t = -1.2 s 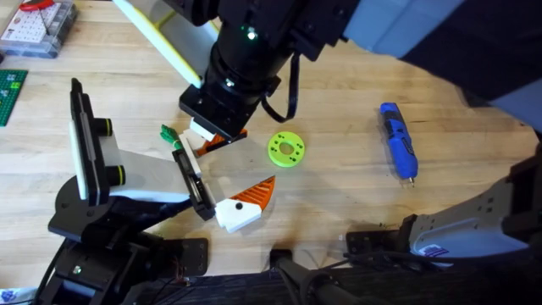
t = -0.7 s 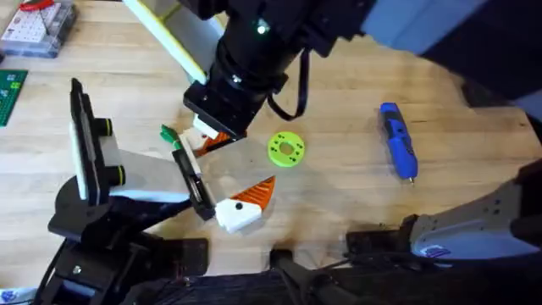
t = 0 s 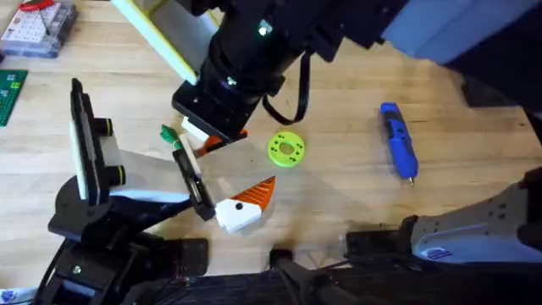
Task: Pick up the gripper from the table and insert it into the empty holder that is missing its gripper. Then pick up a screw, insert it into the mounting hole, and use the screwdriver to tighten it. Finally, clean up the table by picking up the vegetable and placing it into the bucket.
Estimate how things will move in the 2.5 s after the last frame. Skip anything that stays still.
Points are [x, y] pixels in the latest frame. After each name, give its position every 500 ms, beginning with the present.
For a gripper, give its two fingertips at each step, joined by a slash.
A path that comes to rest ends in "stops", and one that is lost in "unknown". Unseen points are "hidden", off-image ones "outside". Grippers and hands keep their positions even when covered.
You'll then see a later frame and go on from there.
right gripper: [201, 143]/[207, 133] [198, 149]/[205, 139] [199, 150]/[205, 139] [199, 150]/[206, 140] [197, 153]/[207, 138] [195, 164]/[215, 129]

